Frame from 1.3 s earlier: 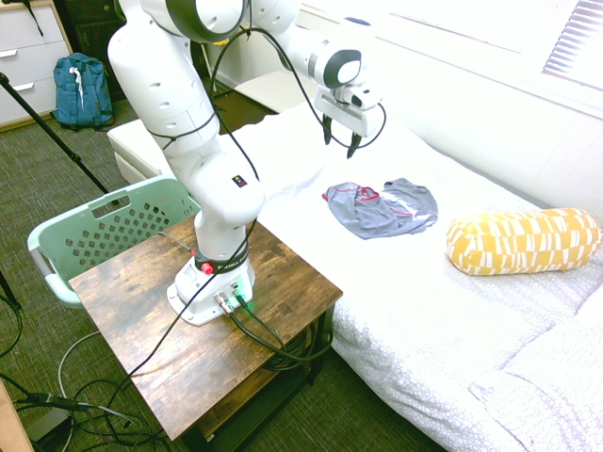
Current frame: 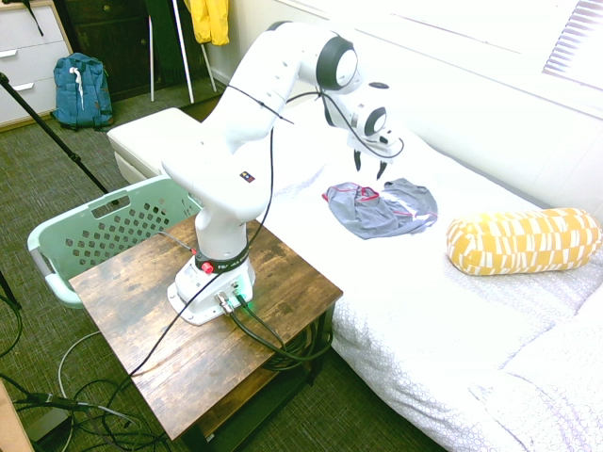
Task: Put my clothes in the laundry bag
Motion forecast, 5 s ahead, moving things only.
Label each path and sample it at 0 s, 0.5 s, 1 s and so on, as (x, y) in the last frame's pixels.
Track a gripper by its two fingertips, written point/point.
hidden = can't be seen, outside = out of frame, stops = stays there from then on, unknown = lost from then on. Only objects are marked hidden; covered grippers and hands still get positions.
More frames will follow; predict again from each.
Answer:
gray garment with red trim: (382, 209) (382, 209) (382, 209) (382, 209) (382, 209) (381, 208) (360, 189) (333, 166) (266, 156) (161, 180) (137, 208)
robot gripper: (358, 171)/(378, 180) (359, 203)/(375, 212) (357, 212)/(372, 221) (355, 216)/(367, 225) (356, 216)/(362, 222) (356, 215)/(359, 217) (339, 173)/(342, 174) (317, 120)/(321, 121) (241, 98)/(244, 99) (137, 121)/(142, 122) (107, 143)/(114, 142)

